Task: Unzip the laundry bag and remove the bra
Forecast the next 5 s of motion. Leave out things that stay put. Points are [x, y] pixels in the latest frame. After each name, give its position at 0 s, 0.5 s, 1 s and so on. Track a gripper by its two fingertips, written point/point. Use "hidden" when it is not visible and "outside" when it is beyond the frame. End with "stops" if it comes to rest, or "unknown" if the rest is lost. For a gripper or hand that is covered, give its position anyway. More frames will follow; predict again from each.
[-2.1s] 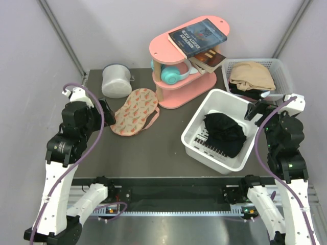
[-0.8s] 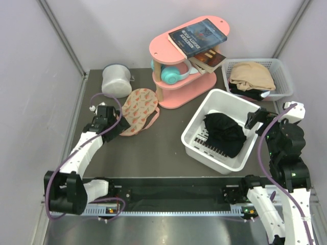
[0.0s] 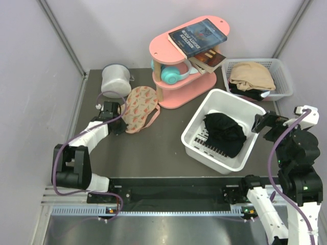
peach patterned laundry bag: [138, 109] [135, 123] [129, 132] [127, 135] [133, 139] [132, 146] [132, 156] [134, 153] [137, 145] [140, 125] [140, 121]
robot's left gripper: [126, 129]/[126, 129] [120, 135]/[120, 135] [114, 140]/[114, 140] [112, 141]/[112, 141] [129, 145]/[137, 140] [126, 123]/[137, 117] [120, 138]/[134, 129] [110, 138]/[125, 128] [109, 140]/[124, 130] [117, 151]/[130, 140] [121, 145]/[133, 134]
robot's right gripper: [258, 114]/[281, 120] [242, 112]/[261, 115] [208, 104]/[225, 101] [146, 123]/[160, 114] [140, 130]/[155, 122] [150, 140]/[165, 133] [142, 154]/[157, 147] [144, 172]/[156, 166] [154, 157]/[154, 157] [149, 117]/[162, 112] [147, 155]/[161, 150]

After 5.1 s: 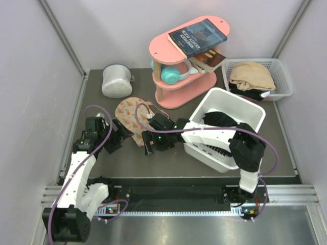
peach patterned laundry bag: [140, 121] [140, 121] [138, 121] [135, 131] [137, 131] [138, 130] [138, 130] [138, 128] [142, 126] [144, 128] [143, 130]
robot's left gripper: [121, 145]/[133, 133] [120, 145]/[131, 134] [118, 152]/[129, 140] [118, 155]/[129, 144] [123, 157]/[133, 146] [127, 151]/[137, 141] [137, 147]/[148, 139] [146, 143]/[146, 143] [148, 138]/[148, 138] stops
robot's right gripper: [147, 154]/[161, 150] [146, 144]/[160, 144] [152, 141]/[154, 141] [153, 149]/[153, 149] [157, 138]/[165, 137] [157, 144]/[171, 139] [155, 152]/[169, 148] [156, 153]/[170, 148] [152, 153]/[164, 147] [154, 154]/[163, 148] [158, 151]/[158, 151]

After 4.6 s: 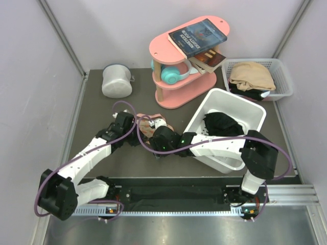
peach patterned laundry bag: [144, 128] [143, 130] [142, 134] [149, 133] [153, 133] [147, 134] [146, 134] [144, 133] stops
robot's left gripper: [148, 139]/[148, 139] [147, 139]/[147, 139] [143, 142]/[143, 142] [145, 142]/[145, 142] [132, 141]/[146, 139] [130, 160]/[141, 151] [138, 159]/[143, 154] [140, 155]/[140, 155] [134, 151]/[134, 151] [127, 142]/[130, 139] [122, 152]/[131, 143]
robot's right gripper: [154, 153]/[162, 149] [158, 151]/[158, 151] [162, 150]/[162, 150] [164, 151]/[164, 151] [151, 161]/[152, 161] [145, 166]/[145, 166] [144, 166]/[144, 166] [148, 164]/[148, 164] [155, 161]/[155, 161] [144, 159]/[144, 159] [136, 163]/[136, 163]

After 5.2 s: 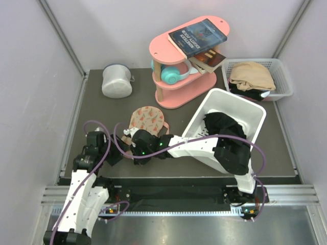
robot's left gripper: [123, 157]/[131, 148] [131, 155]/[131, 155] [130, 154]/[130, 154] [128, 149]/[128, 149] [120, 141]/[131, 132] [117, 153]/[128, 142] [122, 155]/[128, 148] [127, 153]/[127, 153] [127, 153]/[127, 153] [125, 141]/[125, 141] [116, 144]/[126, 134]
robot's right gripper: [135, 163]/[135, 163] [135, 163]/[135, 163] [142, 162]/[142, 162] [149, 157]/[149, 157] [136, 157]/[136, 157] [133, 162]/[133, 162] [133, 162]/[133, 162] [135, 161]/[135, 161] [145, 155]/[145, 154] [142, 154]/[142, 153] [132, 158]/[132, 158]

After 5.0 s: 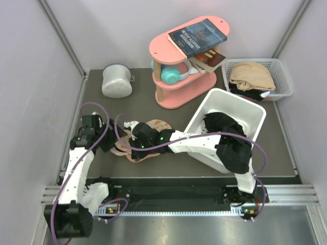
peach patterned laundry bag: [143, 138] [143, 138] [143, 138] [143, 138] [143, 137] [146, 139] [145, 145] [145, 146] [145, 145] [143, 143] [143, 141]
robot's left gripper: [116, 144]/[126, 134] [120, 160]/[129, 148] [125, 154]/[128, 150] [127, 152]/[127, 152] [126, 151]/[126, 151] [120, 139]/[125, 135] [119, 155]/[129, 144] [127, 154]/[130, 149] [129, 150]/[129, 150] [128, 147]/[128, 147] [121, 145]/[130, 137]
robot's right gripper: [132, 158]/[132, 158] [132, 159]/[132, 159] [133, 159]/[133, 159] [134, 159]/[134, 159] [145, 153]/[145, 153] [137, 151]/[137, 151] [134, 160]/[134, 160] [133, 159]/[133, 159] [133, 159]/[133, 159] [140, 160]/[140, 160] [143, 161]/[143, 161]

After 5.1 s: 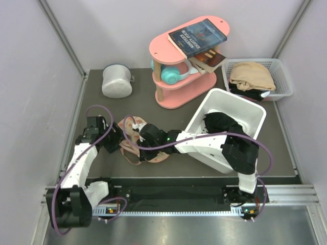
peach patterned laundry bag: [143, 140] [141, 140] [140, 140] [137, 138] [134, 135] [133, 134] [131, 133] [132, 133] [134, 131] [136, 129] [137, 129]
robot's left gripper: [121, 146]/[129, 137] [124, 155]/[130, 146] [130, 152]/[130, 152] [129, 150]/[129, 150] [127, 148]/[128, 146] [123, 155]/[132, 145] [129, 153]/[130, 152] [130, 153]/[130, 153] [128, 149]/[128, 149] [123, 142]/[130, 137] [123, 154]/[131, 146]
robot's right gripper: [141, 160]/[141, 160] [135, 160]/[135, 160] [135, 160]/[135, 160] [143, 162]/[143, 162] [150, 163]/[150, 163] [142, 160]/[142, 160] [137, 162]/[137, 162] [141, 162]/[141, 162] [151, 155]/[151, 155] [151, 156]/[151, 156] [140, 160]/[140, 159]

